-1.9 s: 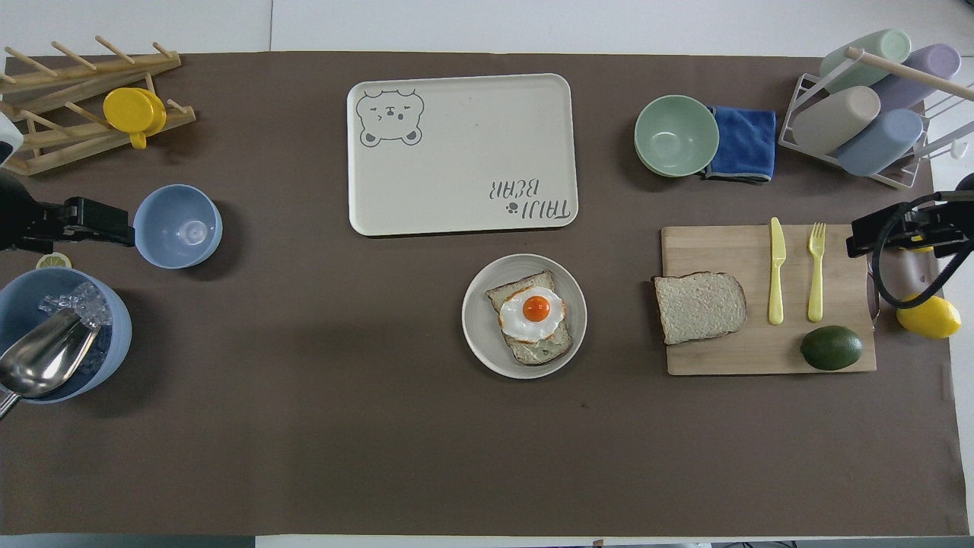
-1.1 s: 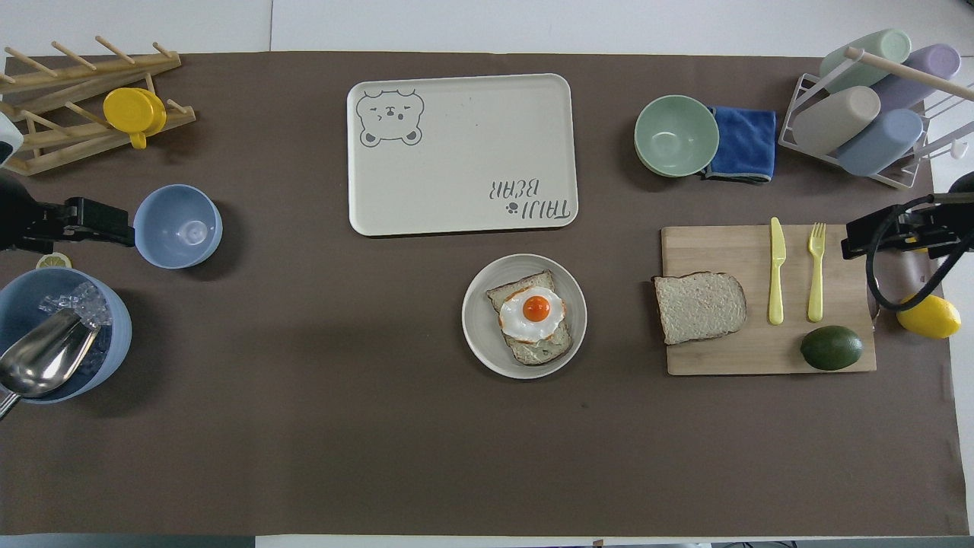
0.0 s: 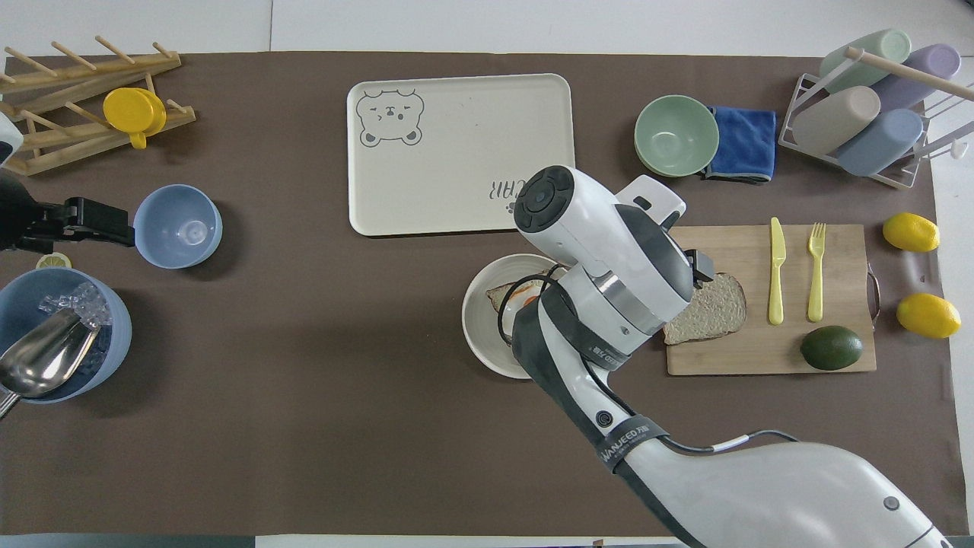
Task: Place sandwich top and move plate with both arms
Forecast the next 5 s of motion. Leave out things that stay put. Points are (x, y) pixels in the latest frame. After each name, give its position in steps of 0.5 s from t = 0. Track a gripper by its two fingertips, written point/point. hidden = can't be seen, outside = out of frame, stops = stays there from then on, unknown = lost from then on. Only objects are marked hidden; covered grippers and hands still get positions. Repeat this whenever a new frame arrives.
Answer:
robot's right gripper: (695, 280)/(635, 285) (694, 289)/(639, 292) (687, 294)/(644, 295) (685, 299)/(644, 301) (686, 302)/(648, 304) (685, 306)/(651, 308) (676, 308)/(667, 308) (648, 301)/(642, 302) (562, 318)/(556, 318) (537, 313)/(532, 313) (520, 314)/(515, 313)

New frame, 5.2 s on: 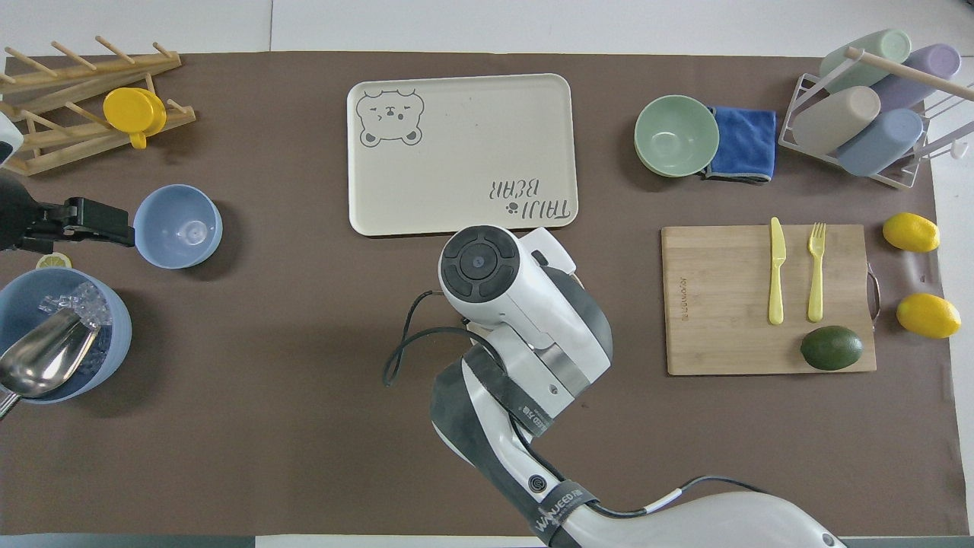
plain bread slice: hidden hidden hidden (543, 315) (543, 315) (543, 315) (543, 315) (543, 315) (543, 315) (546, 315) (523, 263)
round white plate: hidden hidden (527, 315) (527, 315) (527, 315) (527, 315) (527, 315) (527, 315) (527, 315) (529, 315) (504, 266)
bread slice with fried egg: hidden hidden hidden (533, 318) (533, 318) (533, 318) (533, 318) (533, 318) (533, 318) (535, 318) (510, 269)
robot's left gripper: (124, 235)/(46, 242) (126, 235)/(49, 242) (160, 233)/(86, 241) (313, 250)/(250, 260) (430, 291)/(375, 297) (462, 298)/(409, 304) (483, 308)/(436, 312) (482, 311)/(451, 313) (477, 315)/(469, 316) (476, 314)/(473, 314) (445, 269)/(442, 270)
robot's right gripper: (519, 313)/(509, 312) (524, 308)/(489, 302) (604, 256)/(558, 250) (759, 247)/(690, 243) (864, 269)/(790, 266) (913, 265)/(835, 260) (940, 258)/(860, 251) (947, 250)/(865, 244) (911, 244)/(828, 245) (912, 246)/(830, 247) (926, 242)/(842, 241)

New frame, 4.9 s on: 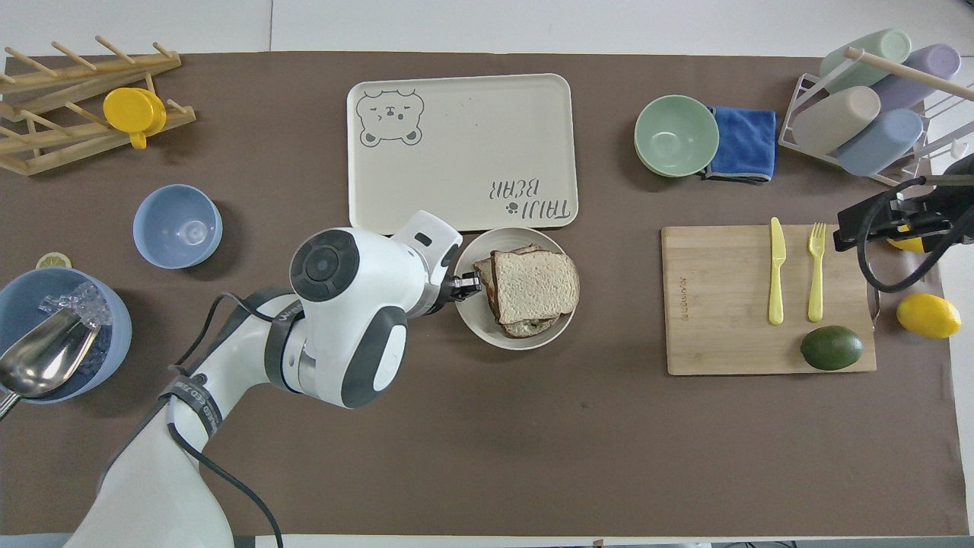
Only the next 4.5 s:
plain bread slice: (534, 286) (485, 185) (457, 134) (468, 137) (473, 149) stops
round white plate: (514, 288) (468, 193) (446, 143) (459, 144) (461, 154) stops
bread slice with fried egg: (521, 291) (474, 196) (451, 145) (463, 145) (467, 155) stops
robot's left gripper: (460, 290)/(457, 291) (410, 204)/(407, 205) (392, 161)/(390, 162) (408, 161)/(406, 162) (415, 168)/(396, 177) (403, 158)/(357, 175) (299, 141)/(245, 162) (194, 169)/(125, 189) (109, 227)/(26, 243) (130, 233)/(51, 244)
robot's right gripper: (925, 242)/(841, 241) (926, 242)/(842, 241) (927, 245)/(843, 244) (951, 272)/(862, 271) (940, 258)/(854, 257) (926, 258)/(841, 258) (931, 258)/(846, 258) (930, 257)/(846, 256) (933, 258)/(848, 257) (950, 255)/(864, 252)

